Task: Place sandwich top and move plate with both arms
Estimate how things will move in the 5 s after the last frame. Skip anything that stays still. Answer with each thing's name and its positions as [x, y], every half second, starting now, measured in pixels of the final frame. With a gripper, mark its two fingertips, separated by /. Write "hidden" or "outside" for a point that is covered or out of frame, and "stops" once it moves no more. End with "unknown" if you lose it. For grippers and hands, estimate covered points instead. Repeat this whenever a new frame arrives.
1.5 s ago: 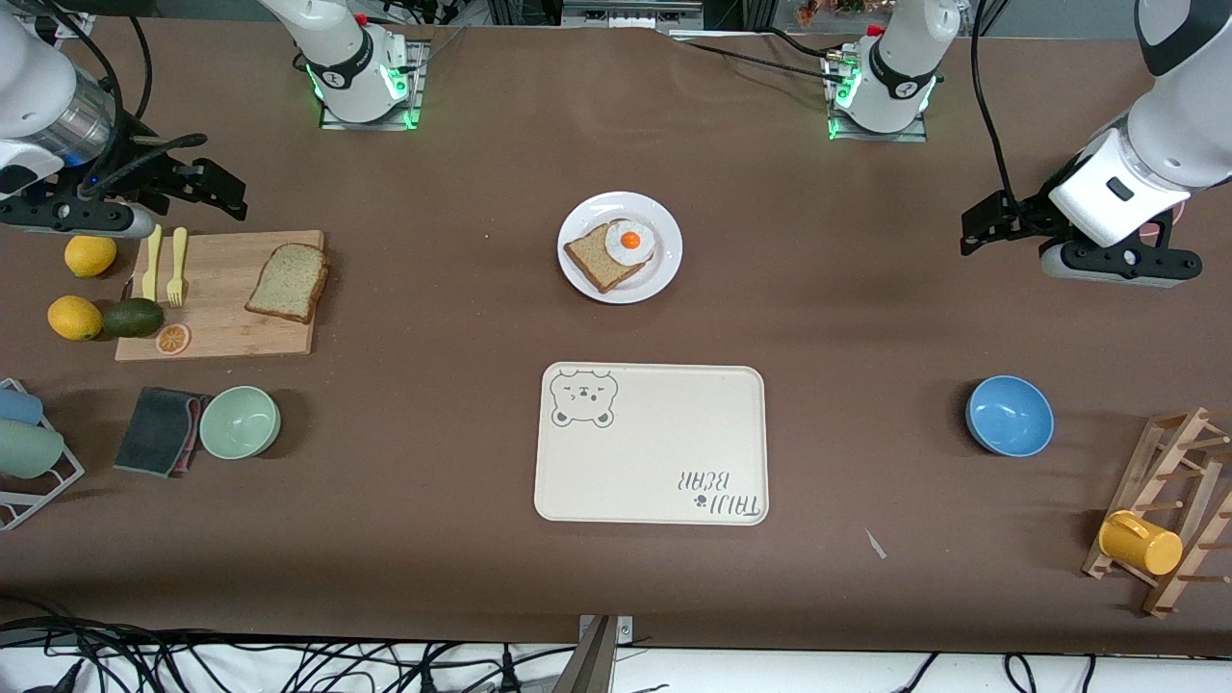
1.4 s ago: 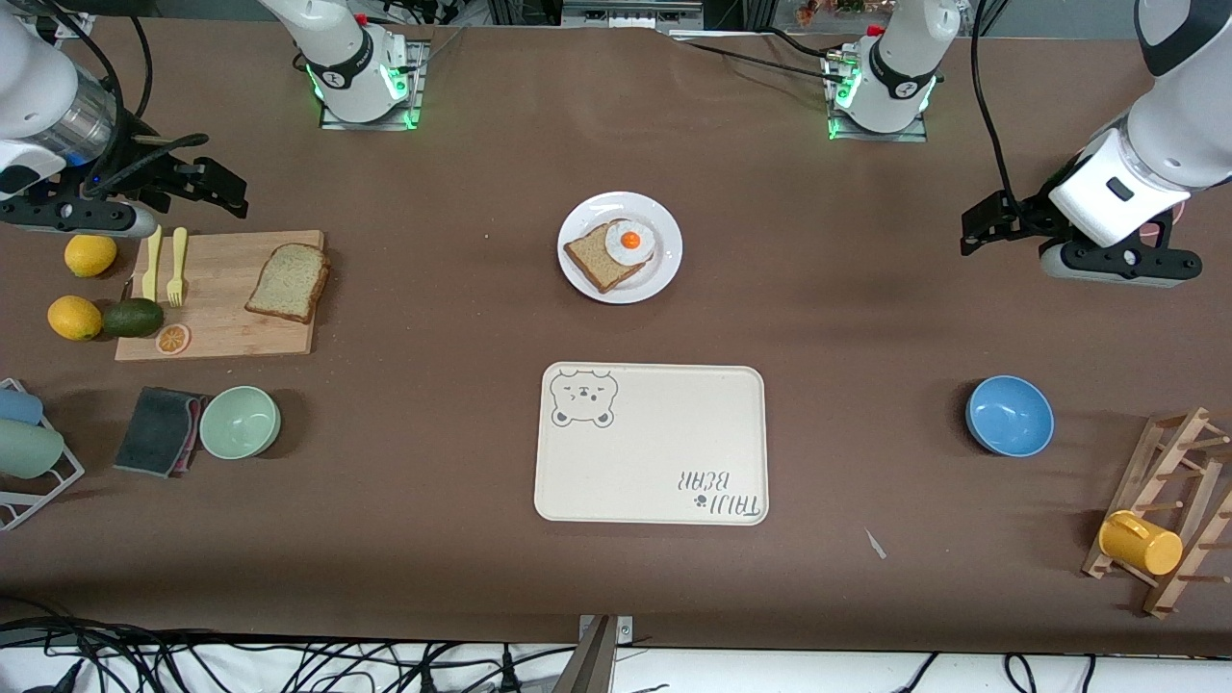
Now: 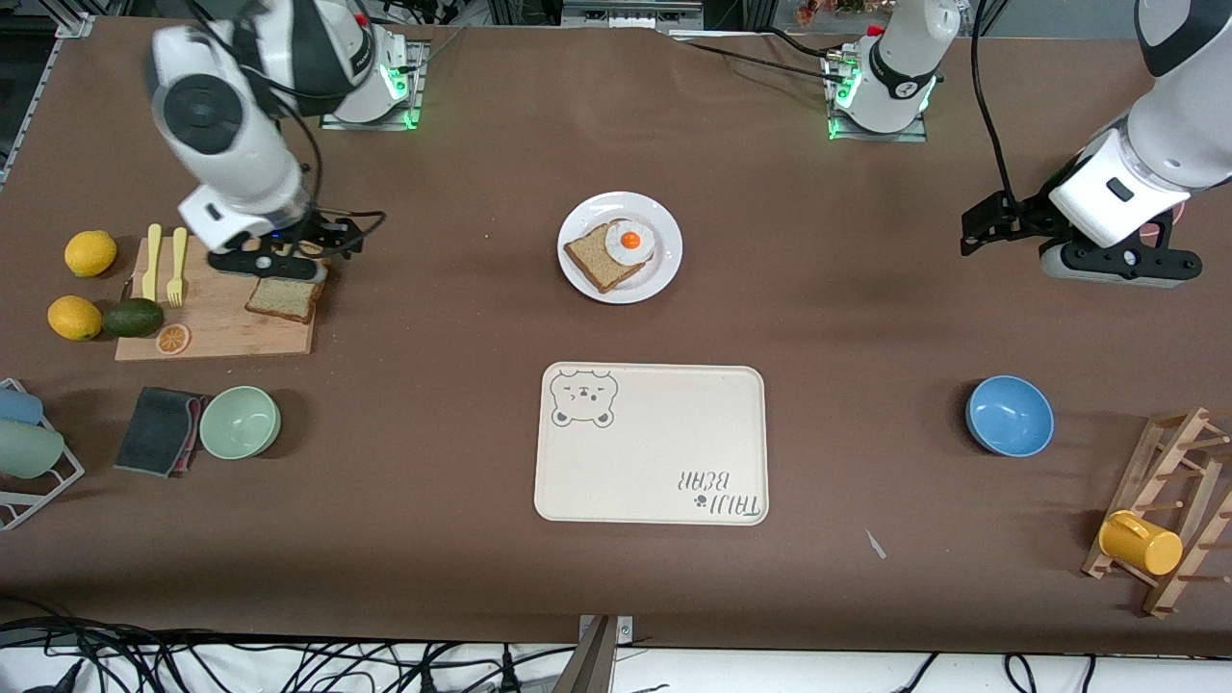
plain bread slice: [287, 283] [287, 283] [287, 283] [287, 283] [287, 283] [283, 284] [276, 286] [267, 288] [305, 276] [386, 271] [468, 266]
robot's right gripper: [280, 245]/[342, 253] [284, 249]/[340, 261] [293, 257]/[342, 269] [292, 259]/[336, 270] [290, 260]/[330, 270] [295, 260]/[325, 268] [308, 265]/[313, 266] [300, 267]/[303, 268] [340, 248]/[344, 249] [431, 242]/[435, 243] [554, 247]/[558, 248]

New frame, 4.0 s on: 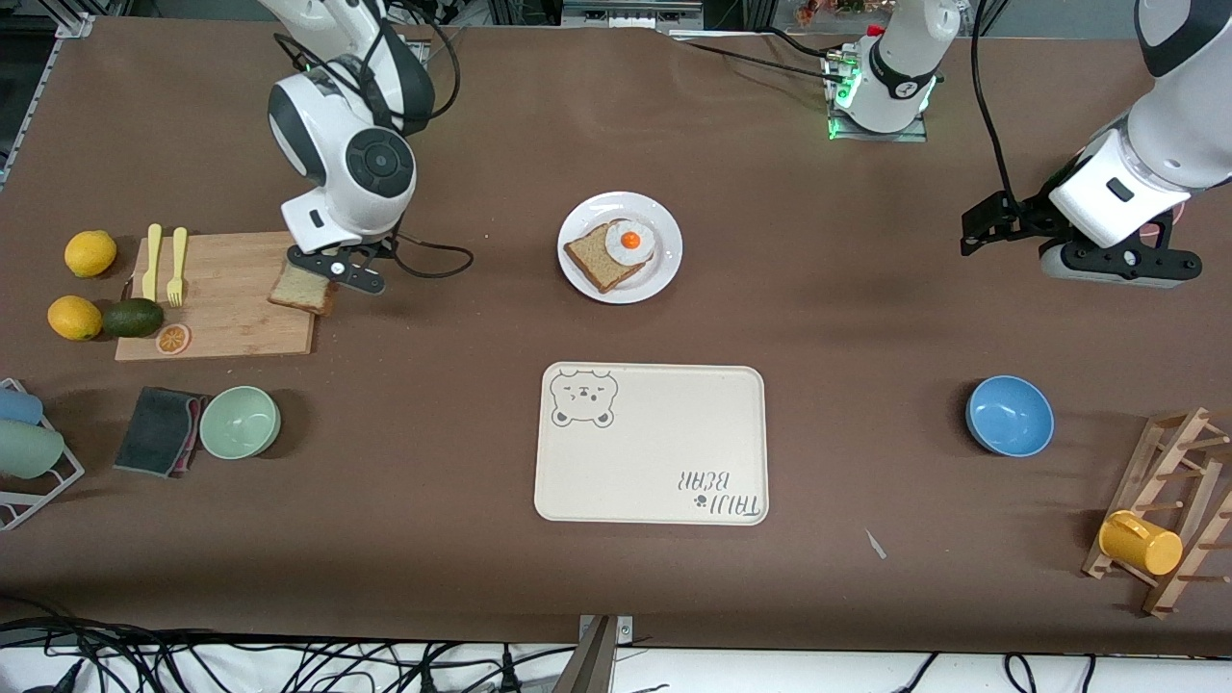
plain bread slice: [306, 275] [388, 271] [470, 266] [552, 262] [617, 254] [619, 239] [619, 233] [624, 241] stops
robot's left gripper: [965, 247]/[1036, 255] [965, 247]/[1036, 255] [965, 247]/[1036, 255] [965, 247]/[1036, 255] [965, 247]/[1036, 255] [964, 248]/[1035, 255] [964, 248]/[1036, 255] [965, 248]/[1036, 255] [965, 248]/[1037, 255] [966, 249]/[1037, 256] [938, 244]/[1005, 253]
robot's right gripper: [342, 248]/[346, 249] [433, 242]/[437, 244] [556, 247]/[560, 248] [628, 243]/[631, 244] [647, 228]/[650, 230] [648, 214]/[652, 215] [643, 204]/[646, 205] [628, 209]/[653, 217] [605, 212]/[658, 226] [483, 204]/[546, 224] [334, 200]/[401, 224]

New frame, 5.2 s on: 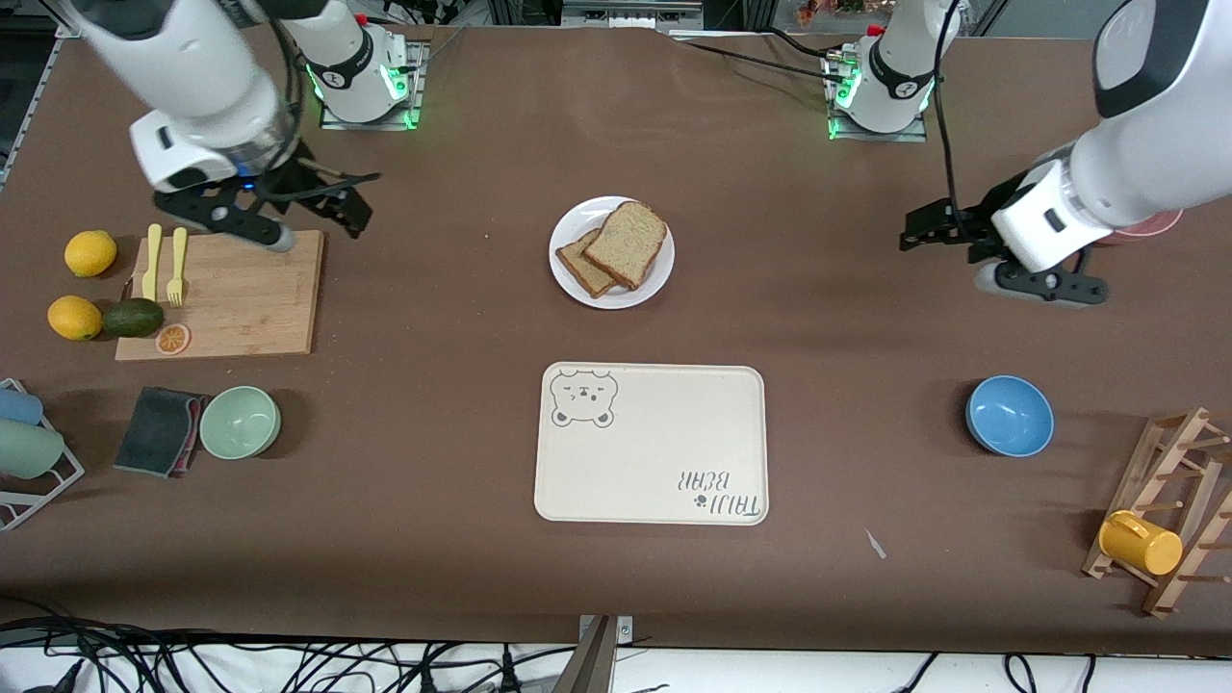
robot's left gripper: [902, 242]/[964, 254] [814, 253]/[865, 268] [741, 286]/[780, 304] [691, 280]/[722, 301] [677, 283]/[700, 302] [662, 280]/[681, 295] [649, 273]/[665, 286] [651, 275]/[663, 286] [649, 275]/[652, 278] [649, 275]/[651, 278] [660, 279]/[663, 282]
robot's right gripper: [287, 209]/[353, 232] [178, 198]/[247, 215] [129, 191]/[197, 202] [119, 193]/[190, 205] [116, 191]/[189, 203] [105, 195]/[180, 205] [95, 210]/[173, 221] [103, 215]/[179, 227] [119, 217]/[192, 226] stops

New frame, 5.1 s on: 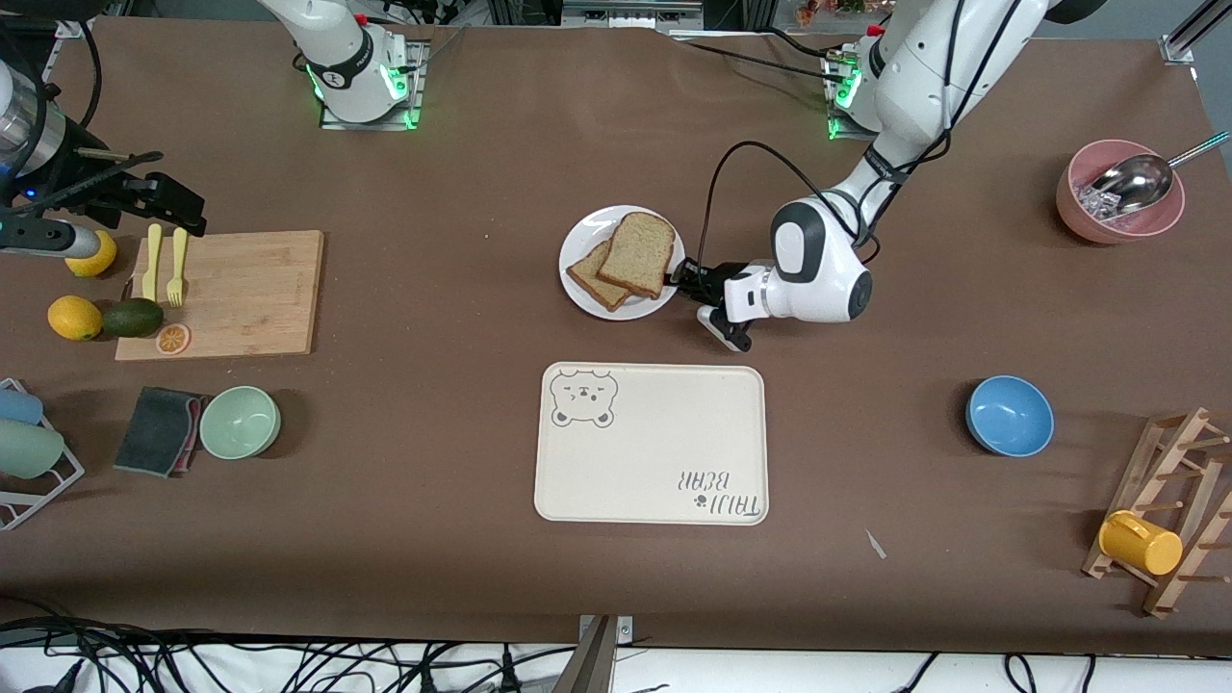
plain bread slice: [637, 254] [641, 269] [657, 325] [670, 392] [667, 424] [660, 427] stops
white round plate: [622, 262] [625, 278] [639, 337] [649, 407] [648, 439] [641, 443] stops
bread slice with egg: [608, 273] [612, 290] [626, 352] [637, 422] [638, 453] [631, 455] stops
robot's left gripper: [662, 280]/[665, 282] [668, 293]/[669, 294] [693, 345]/[694, 346] [703, 411]/[704, 411] [702, 445]/[704, 445] [688, 441]/[689, 441] [685, 439]/[687, 439] [690, 445]/[704, 449] [697, 449]/[720, 457] [723, 444]/[756, 457] [769, 430]/[812, 451]

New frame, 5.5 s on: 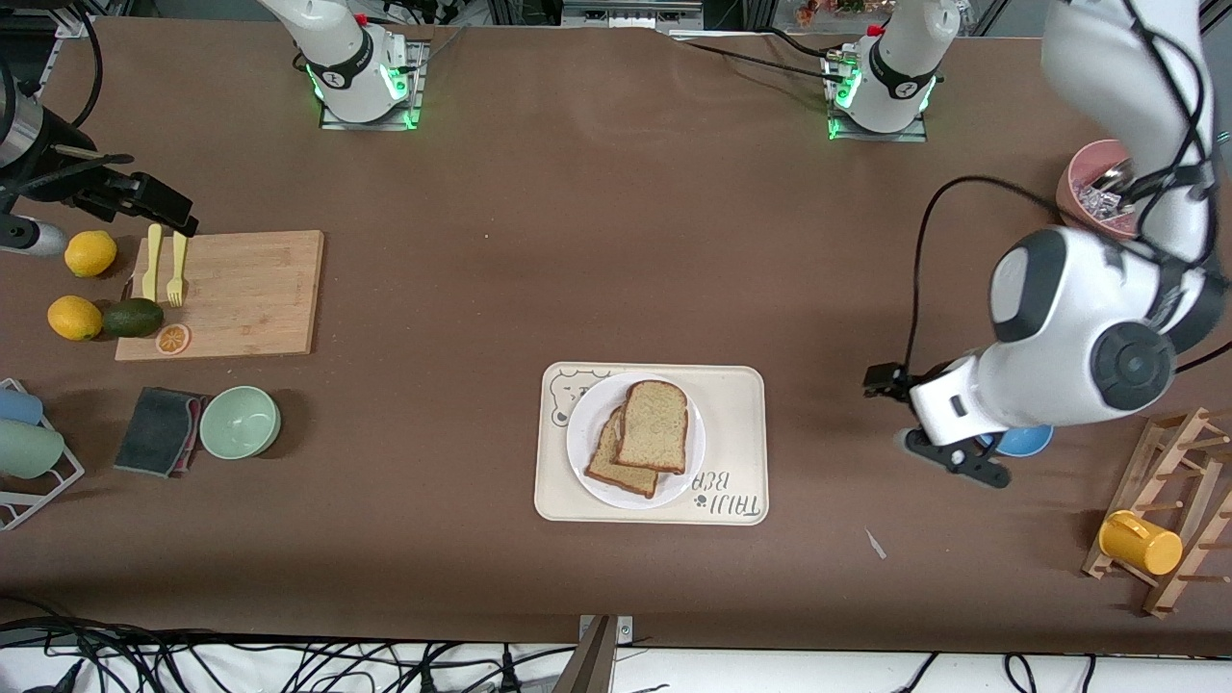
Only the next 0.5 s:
robot's left gripper: [870, 388]/[927, 413] [966, 336]/[1040, 352]

